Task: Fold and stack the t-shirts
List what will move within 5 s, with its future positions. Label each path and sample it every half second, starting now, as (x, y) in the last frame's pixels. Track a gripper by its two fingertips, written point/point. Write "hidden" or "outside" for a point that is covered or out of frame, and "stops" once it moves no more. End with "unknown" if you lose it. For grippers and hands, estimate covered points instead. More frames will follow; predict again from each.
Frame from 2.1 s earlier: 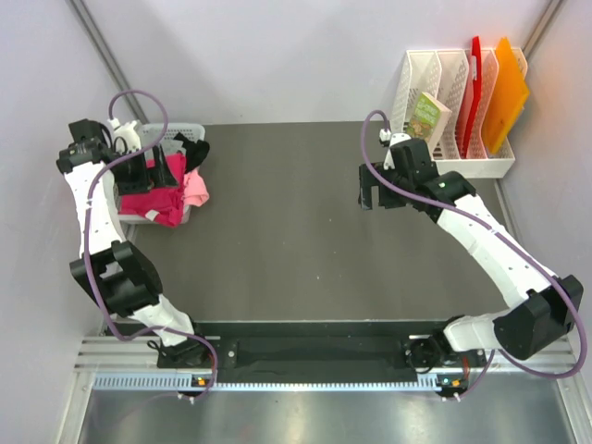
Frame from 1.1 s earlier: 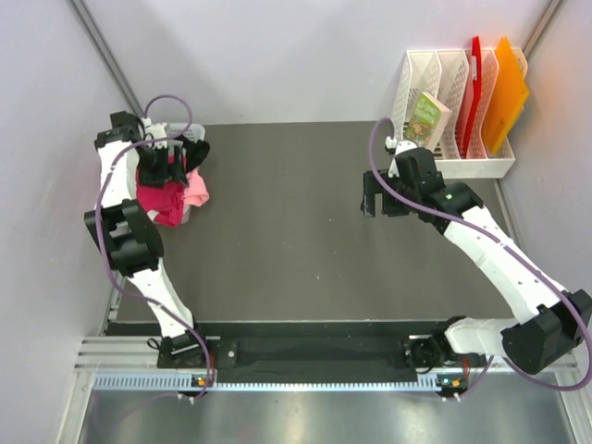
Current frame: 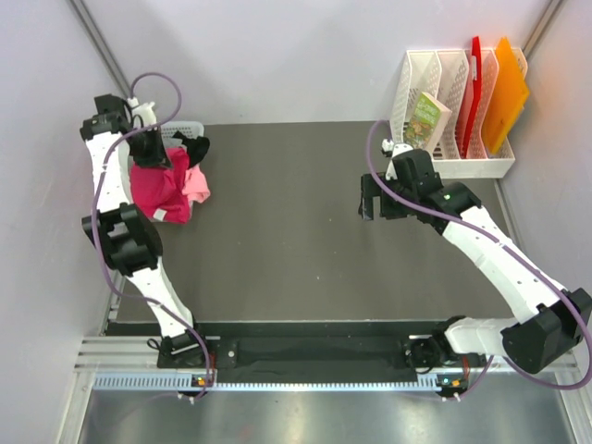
red t-shirt: (160, 185) (185, 165) (303, 195) (279, 203) (326, 244) (329, 269) (329, 269) (329, 269) (329, 269) (324, 262) (312, 247)
robot's left gripper: (172, 167)/(172, 167) (186, 115)/(186, 115) (259, 138)/(259, 138) (285, 183)/(285, 183) (299, 191)/(300, 193) (267, 193)/(282, 204) (253, 219)/(267, 223) (227, 186)/(244, 189) (205, 174)/(223, 175) (202, 170)/(220, 171) (199, 170)/(217, 170)
robot's right gripper: (361, 210)/(392, 207) (361, 211)/(392, 206) (385, 196)/(417, 195) (394, 189)/(426, 190) (393, 189)/(425, 190) (360, 215)/(390, 208) (322, 241)/(347, 223) (306, 246)/(328, 228) (301, 255)/(320, 239) (304, 256)/(317, 245) (303, 224)/(303, 224)

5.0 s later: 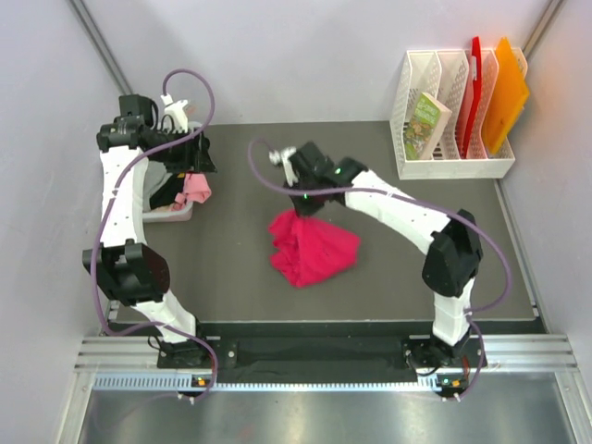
red t-shirt: (312, 247) (315, 214) (321, 231) (297, 224) (367, 270) (374, 275) (374, 275) (374, 275) (374, 275) (372, 274) (354, 265)
robot's left gripper: (199, 170)/(217, 170) (208, 173)/(224, 173) (245, 179)/(259, 181) (245, 175)/(258, 177) (247, 173)/(260, 175) (270, 183)/(283, 190) (248, 177)/(260, 177) (240, 177)/(252, 176) stops
robot's right gripper: (300, 214)/(300, 214) (328, 171)/(328, 171) (333, 190)/(333, 190) (322, 178)/(322, 178) (371, 212)/(374, 211) (346, 219)/(374, 211) (346, 287)/(365, 274) (351, 299)/(366, 289) (342, 306)/(356, 295) (355, 298)/(355, 297) (295, 209)/(295, 208)

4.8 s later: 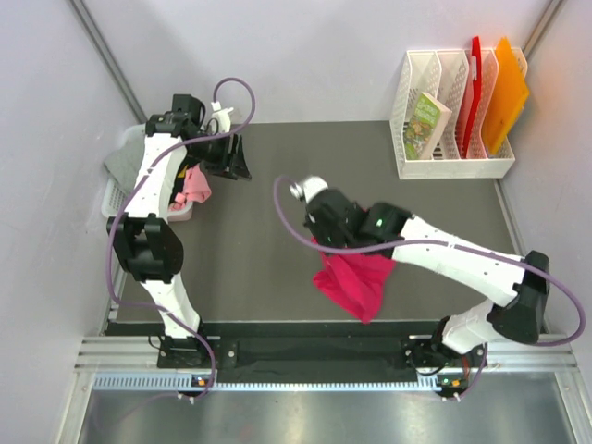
red t-shirt: (357, 269) (346, 256) (366, 249) (372, 246) (376, 244) (376, 244) (376, 242) (358, 222) (328, 219) (333, 263) (340, 263)
robot's left gripper: (238, 177)/(251, 178) (238, 178)/(251, 178) (278, 189)/(290, 194) (289, 245)/(300, 254) (286, 276)/(296, 289) (291, 269)/(300, 279) (298, 278)/(298, 278) (257, 162)/(257, 162) (221, 204)/(221, 204) (217, 240)/(217, 240) (240, 228)/(240, 228)
robot's right gripper: (322, 241)/(322, 241) (285, 192)/(286, 192) (406, 179)/(406, 179) (405, 181)/(406, 181) (411, 173)/(411, 173) (410, 172)/(410, 172) (410, 170)/(410, 170) (409, 161)/(409, 161) (402, 189)/(403, 189) (398, 209)/(398, 209) (404, 189)/(404, 189)

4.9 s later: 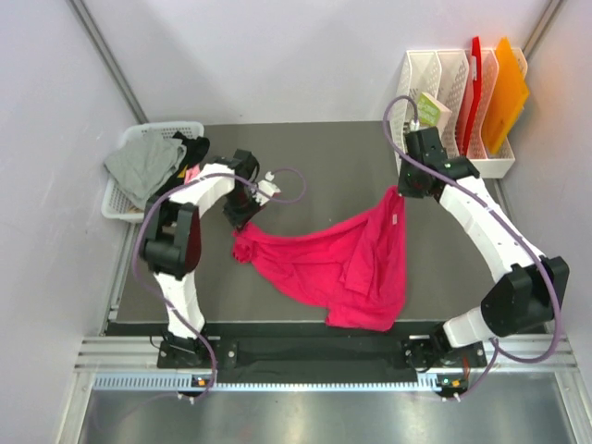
red t-shirt: (340, 265) (337, 248) (337, 248) (337, 248) (337, 248) (337, 248) (337, 248) (337, 248) (336, 247) (335, 244) (332, 238)
robot's left gripper: (239, 232)/(239, 232) (225, 189)/(245, 206) (254, 207)/(269, 228) (253, 217)/(267, 236) (246, 222)/(257, 235) (244, 219)/(256, 233) (242, 221)/(254, 235) (244, 224)/(250, 231) (240, 219)/(251, 232) (242, 223)/(242, 223) (238, 194)/(238, 194)
robot's right gripper: (404, 192)/(404, 192) (393, 189)/(409, 189) (359, 217)/(372, 215) (357, 242)/(370, 241) (352, 260)/(364, 258) (348, 268)/(359, 266) (345, 270)/(356, 266) (349, 251)/(350, 251) (377, 226)/(377, 226) (405, 186)/(405, 186) (414, 173)/(414, 173)

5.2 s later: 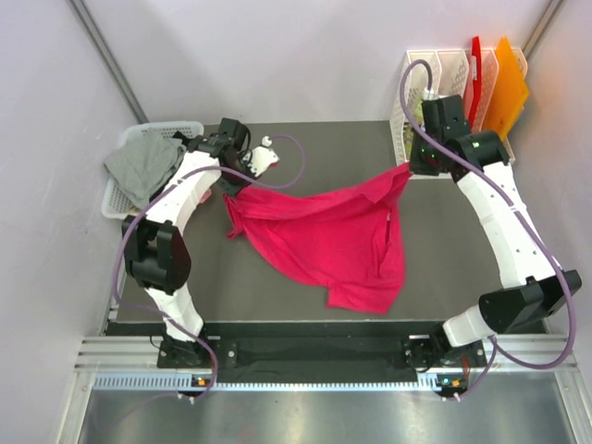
red t-shirt: (330, 235) (336, 235) (344, 241) (344, 243) (344, 244) (344, 244) (344, 244) (343, 245) (343, 245) (337, 222) (355, 179)
robot's left gripper: (235, 196)/(235, 196) (218, 221)/(218, 221) (224, 239)/(230, 249) (226, 215)/(238, 234) (231, 243)/(241, 259) (242, 252)/(247, 260) (238, 255)/(244, 266) (238, 253)/(241, 258) (241, 241)/(241, 241) (230, 172)/(230, 172) (162, 128)/(162, 128)
robot's right gripper: (416, 167)/(416, 167) (437, 150)/(437, 150) (425, 162)/(425, 162) (422, 165)/(422, 165) (416, 166)/(416, 166) (416, 166)/(416, 166) (415, 166)/(415, 166) (414, 170)/(414, 170) (414, 171)/(414, 171) (434, 125)/(434, 125) (506, 107)/(507, 107)

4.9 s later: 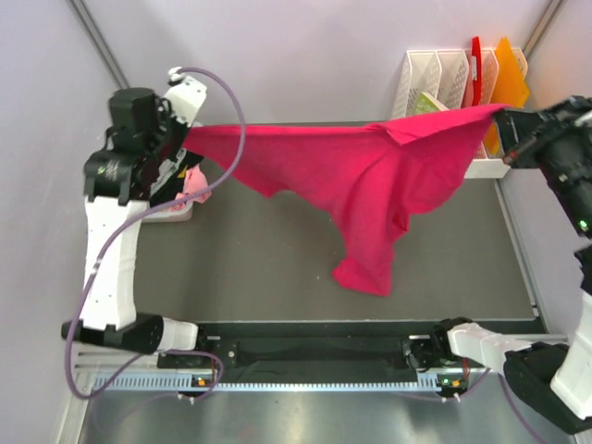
red t-shirt: (363, 178) (324, 183) (327, 240) (314, 235) (311, 229) (309, 225) (307, 228) (306, 241) (306, 247) stops
robot's left gripper: (169, 131)/(169, 131) (128, 108)/(128, 108) (201, 190)/(201, 190) (213, 174)/(213, 174) (212, 167)/(212, 167) (211, 164)/(211, 164) (205, 171)/(205, 171) (202, 189)/(202, 189) (201, 204)/(201, 204) (201, 219)/(204, 222) (196, 214)/(213, 230)
robot's right gripper: (498, 104)/(498, 104) (536, 116)/(536, 116) (407, 115)/(407, 115) (387, 148)/(387, 148) (389, 137)/(389, 137) (392, 138)/(392, 138) (401, 147)/(401, 147) (400, 187)/(400, 187) (400, 204)/(400, 204) (396, 232)/(398, 232) (389, 235)/(394, 235)

